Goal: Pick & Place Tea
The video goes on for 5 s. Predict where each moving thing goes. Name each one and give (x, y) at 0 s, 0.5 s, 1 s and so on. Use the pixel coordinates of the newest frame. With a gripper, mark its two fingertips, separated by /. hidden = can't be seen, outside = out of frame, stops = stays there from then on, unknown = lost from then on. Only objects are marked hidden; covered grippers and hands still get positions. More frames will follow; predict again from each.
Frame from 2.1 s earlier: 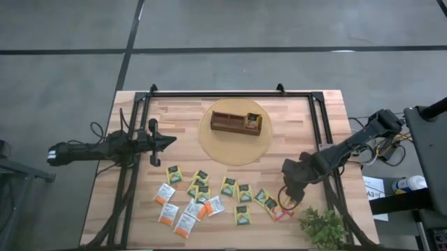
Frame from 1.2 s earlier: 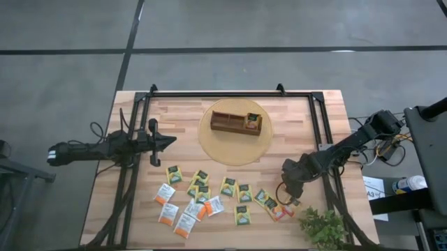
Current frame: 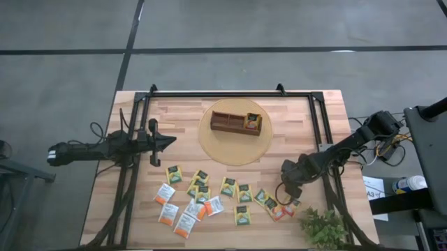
robot's right gripper: (293, 180)/(293, 180) (285, 163)/(285, 163) (264, 139)/(264, 139) (255, 121)/(255, 121) (252, 115)/(252, 115) (253, 115)/(253, 115) (254, 114)/(254, 114) (253, 115)/(253, 115) (254, 116)/(254, 113) (256, 116)/(256, 113) (259, 145)/(260, 140)

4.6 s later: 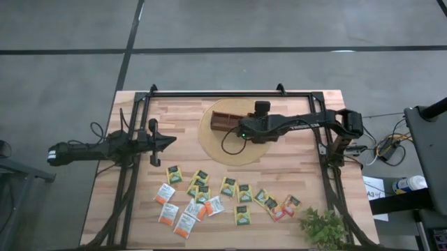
robot's right gripper: (256, 119)/(257, 115) (261, 156)/(261, 150) (270, 189)/(269, 181) (272, 204)/(269, 196) (278, 206)/(273, 199) (276, 209)/(271, 202) (273, 210)/(269, 203) (274, 211)/(268, 201) (275, 209)/(269, 201) (273, 207)/(271, 204) (273, 202)/(273, 202)

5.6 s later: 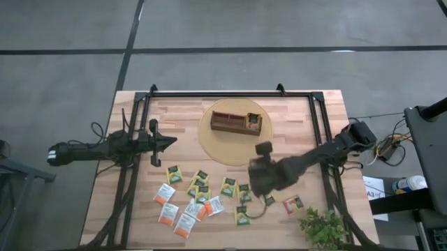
robot's right gripper: (256, 160)/(256, 160) (253, 124)/(253, 124) (251, 114)/(251, 114) (251, 115)/(251, 115) (254, 115)/(254, 115) (253, 115)/(253, 115) (254, 116)/(254, 114) (254, 117)/(254, 114) (254, 120)/(254, 115) (254, 117)/(255, 111) (254, 122)/(255, 115)

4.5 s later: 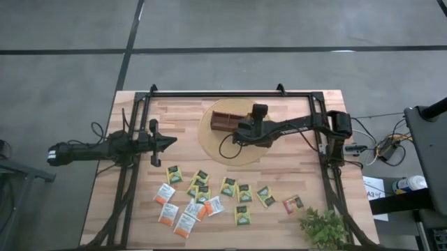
robot's right gripper: (254, 117)/(255, 111) (254, 122)/(255, 115) (254, 121)/(256, 113) (271, 149)/(271, 138) (285, 190)/(281, 180) (289, 202)/(289, 191) (297, 208)/(303, 200) (295, 205)/(304, 200) (293, 203)/(301, 198) (296, 203)/(304, 199) (299, 203)/(302, 201)

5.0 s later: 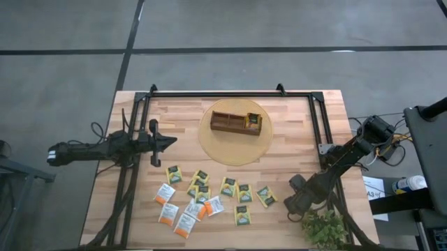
robot's right gripper: (299, 203)/(302, 201) (302, 198)/(302, 198) (292, 165)/(292, 165) (265, 135)/(265, 135) (255, 119)/(255, 119) (251, 115)/(251, 115) (252, 116)/(252, 116) (253, 117)/(253, 117) (253, 119)/(253, 118) (254, 119)/(254, 115) (252, 127)/(254, 121)

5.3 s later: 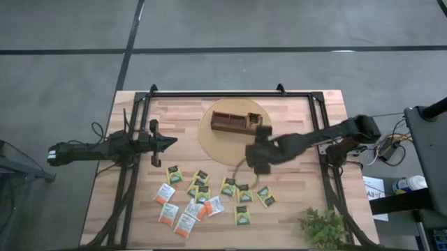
robot's right gripper: (253, 152)/(253, 144) (274, 194)/(270, 185) (274, 205)/(269, 197) (271, 209)/(269, 200) (268, 208)/(272, 202) (269, 214)/(277, 214) (262, 213)/(270, 212) (258, 205)/(266, 205) (258, 195)/(265, 196) (254, 201)/(260, 201) (245, 203)/(250, 204)

